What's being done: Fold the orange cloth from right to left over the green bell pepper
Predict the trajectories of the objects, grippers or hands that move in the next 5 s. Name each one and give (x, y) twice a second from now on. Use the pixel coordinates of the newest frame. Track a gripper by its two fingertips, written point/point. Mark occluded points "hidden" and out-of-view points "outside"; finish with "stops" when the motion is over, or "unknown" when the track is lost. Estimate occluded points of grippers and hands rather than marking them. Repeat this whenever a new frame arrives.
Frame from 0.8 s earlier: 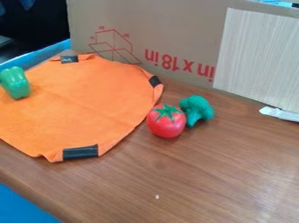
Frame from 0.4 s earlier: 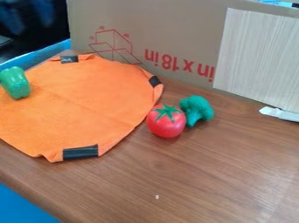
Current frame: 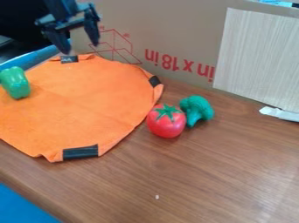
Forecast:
orange cloth: (75, 104) (75, 104) (75, 104) (75, 104) (75, 104) (75, 104) (75, 104) (74, 105) (73, 106) (71, 107) (64, 106)
green bell pepper: (15, 83) (15, 83) (15, 83) (15, 83) (15, 83) (15, 83) (15, 83) (16, 83) (20, 83) (24, 82) (24, 82)
black robot gripper: (68, 53)/(96, 45) (103, 59)/(131, 50) (125, 69)/(155, 62) (143, 78)/(173, 72) (153, 83)/(182, 78) (154, 85)/(179, 80) (155, 88)/(166, 86) (152, 85)/(157, 84) (131, 70)/(136, 69) (109, 56)/(115, 54) (77, 52)/(83, 50)

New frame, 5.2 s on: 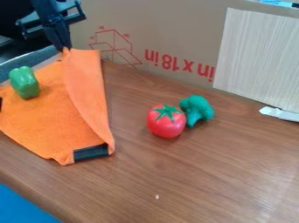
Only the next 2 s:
orange cloth: (61, 106) (52, 103) (45, 98) (40, 100) (36, 106)
black robot gripper: (64, 51)/(70, 49) (42, 49)/(48, 46) (19, 42)/(25, 39) outside outside

